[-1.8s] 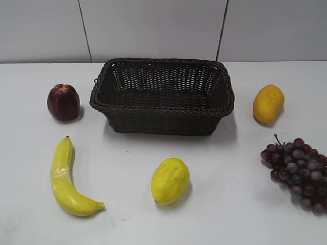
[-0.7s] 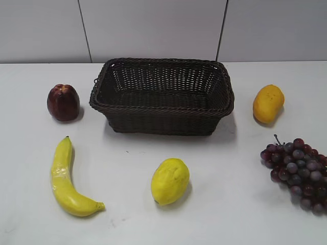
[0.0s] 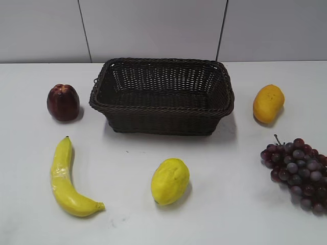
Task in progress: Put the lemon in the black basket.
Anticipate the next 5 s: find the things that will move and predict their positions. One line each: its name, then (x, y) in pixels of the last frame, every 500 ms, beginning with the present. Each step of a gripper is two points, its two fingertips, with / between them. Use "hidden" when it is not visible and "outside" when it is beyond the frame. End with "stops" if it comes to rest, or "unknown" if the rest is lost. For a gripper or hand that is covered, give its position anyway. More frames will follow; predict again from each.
yellow lemon: (170, 181) (170, 181) (170, 181) (170, 181) (170, 181) (170, 181) (170, 181) (174, 181) (170, 147) (166, 108) (162, 69)
robot's left gripper: outside outside outside (84, 118)/(116, 132) (159, 139)/(188, 159) (170, 152)/(197, 172) (172, 169)/(199, 188) (176, 176)/(201, 193) (180, 159)/(206, 175) (169, 65)/(195, 79) (156, 52)/(178, 63)

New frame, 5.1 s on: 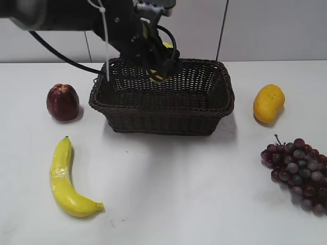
yellow lemon: (161, 62) (162, 81) (160, 91) (157, 91) stops
robot's left gripper: (159, 57)/(181, 68) (165, 82)/(184, 92) (162, 87)/(186, 98) (141, 54)/(167, 64) (68, 65)/(95, 69) (0, 57)/(29, 57) outside outside outside outside outside

